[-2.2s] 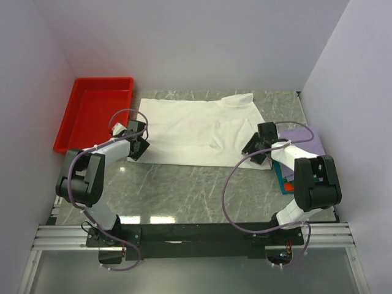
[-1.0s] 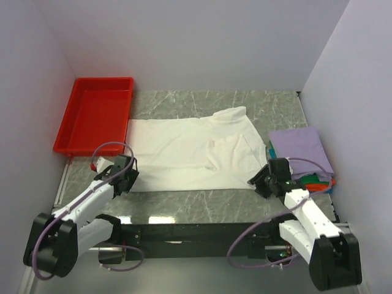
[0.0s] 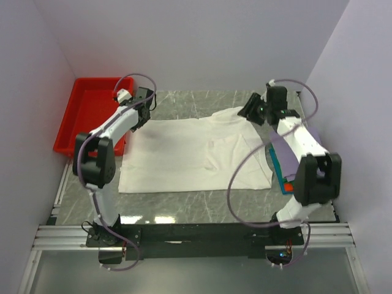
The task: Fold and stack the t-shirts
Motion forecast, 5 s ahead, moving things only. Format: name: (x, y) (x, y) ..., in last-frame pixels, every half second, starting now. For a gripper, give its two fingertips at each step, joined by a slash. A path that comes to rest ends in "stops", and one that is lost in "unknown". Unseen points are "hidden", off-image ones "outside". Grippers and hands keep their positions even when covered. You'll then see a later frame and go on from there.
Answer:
robot's left gripper: (132, 128)/(139, 122) (130, 127)/(137, 122) (132, 129)/(139, 124) (132, 128)/(139, 123) (133, 127)/(139, 122) (135, 126)/(136, 125) (137, 125)/(138, 124) (137, 116)/(142, 112) (137, 122)/(141, 118) (140, 120)/(140, 119) (139, 114)/(139, 113)
robot's right gripper: (239, 114)/(247, 118) (243, 99)/(251, 103) (240, 103)/(246, 108) (240, 104)/(244, 107) (240, 107)/(243, 109) (240, 114)/(240, 114) (249, 111)/(249, 111) (252, 111)/(252, 111) (251, 110)/(251, 110) (251, 112)/(251, 112) (254, 106)/(254, 106)

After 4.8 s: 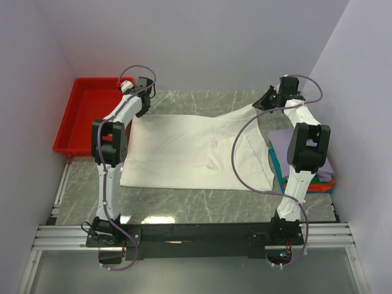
white t-shirt: (198, 151) (198, 154) (198, 160) (198, 161) stops
robot's left gripper: (139, 115)/(139, 115) (137, 121)/(137, 121) (135, 131)/(135, 131) (134, 140)/(134, 140) (133, 141)/(133, 141) (133, 142)/(133, 142) (133, 145)/(134, 145) (133, 143)/(139, 138) (173, 136)/(181, 132) (208, 140)/(219, 138) (218, 145)/(223, 144)
robot's right gripper: (253, 106)/(253, 106) (255, 116)/(255, 116) (258, 136)/(258, 136) (257, 148)/(257, 148) (259, 153)/(259, 153) (259, 160)/(259, 160) (257, 165)/(258, 167) (257, 155)/(261, 160) (256, 134)/(263, 139) (249, 134)/(257, 140) (251, 141)/(259, 146)

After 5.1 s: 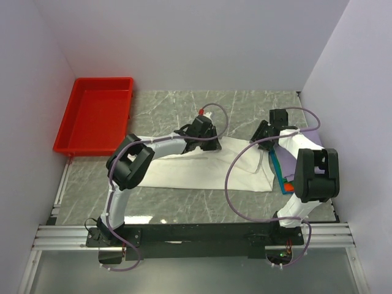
robot's left gripper: (219, 148)/(221, 148) (219, 154)/(220, 154) (216, 160)/(217, 160) (216, 160)/(216, 160) (216, 160)/(216, 160) (216, 160)/(216, 160) (215, 160)/(215, 160) (212, 165)/(212, 165) (206, 159)/(214, 159) (169, 153)/(171, 153) (159, 156)/(159, 156)
robot's right gripper: (251, 142)/(259, 147) (253, 142)/(261, 147) (251, 152)/(258, 157) (251, 156)/(255, 160) (253, 158)/(258, 162) (252, 163)/(254, 164) (258, 162)/(258, 162) (257, 170)/(257, 170) (253, 166)/(259, 171) (244, 161)/(250, 165) (246, 145)/(252, 150)

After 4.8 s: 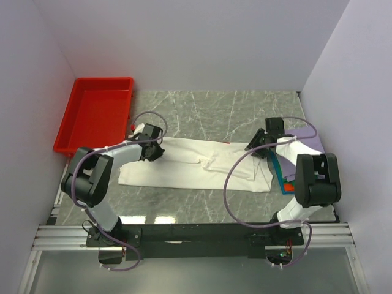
white t-shirt: (195, 165) (195, 165) (195, 165) (195, 165) (195, 163) (196, 162) (196, 161) (197, 161) (197, 161) (197, 159) (205, 173)
robot's left gripper: (159, 156)/(160, 155) (159, 156)/(159, 156) (162, 155)/(162, 155) (172, 149)/(172, 149) (169, 153)/(169, 153) (168, 154)/(168, 154) (168, 153)/(168, 153) (161, 149)/(161, 149) (159, 174)/(159, 174) (171, 179)/(171, 179) (216, 199)/(216, 199)
robot's right gripper: (246, 149)/(252, 154) (248, 142)/(254, 147) (250, 143)/(255, 146) (210, 145)/(214, 146) (208, 143)/(212, 144) (217, 140)/(221, 141) (229, 131)/(234, 133) (233, 150)/(239, 153) (240, 157)/(246, 160) (238, 138)/(244, 141) (216, 123)/(222, 124)

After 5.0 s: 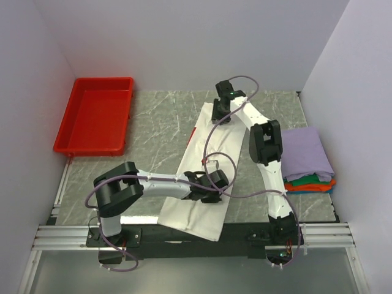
white t-shirt: (205, 174) (204, 176) (204, 176) (204, 176) (201, 169) (195, 157) stops
robot's left gripper: (217, 200)/(217, 200) (214, 190)/(217, 189) (200, 136)/(202, 135) (201, 133)/(203, 132) (193, 124)/(194, 123) (181, 116)/(183, 114) (179, 111)/(184, 105) (186, 149)/(186, 149) (190, 188)/(190, 188) (195, 196)/(195, 196) (191, 190)/(191, 190)
robot's right gripper: (214, 123)/(220, 124) (206, 121)/(217, 122) (233, 117)/(240, 120) (230, 137)/(236, 140) (224, 122)/(231, 125) (219, 110)/(228, 113) (220, 123)/(228, 126) (210, 170)/(213, 171) (200, 189)/(202, 190) (200, 188)/(202, 189) (198, 195)/(199, 195)

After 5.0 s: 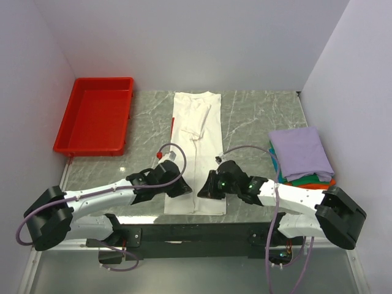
robot's left gripper: (191, 190)/(191, 190) (187, 196)/(187, 196) (190, 200)/(190, 200) (194, 206)/(194, 206) (191, 204)/(191, 204) (180, 200)/(181, 200) (166, 211)/(166, 211) (159, 211)/(163, 209) (157, 212)/(163, 209) (164, 209)/(167, 208) (167, 212)/(167, 212)
robot's right gripper: (198, 195)/(199, 195) (193, 206)/(194, 206) (193, 199)/(194, 199) (199, 199)/(201, 199) (198, 207)/(199, 207) (205, 199)/(209, 200) (218, 212)/(222, 212) (223, 212)/(229, 214) (223, 211)/(231, 213) (220, 210)/(226, 212) (224, 214)/(224, 214)

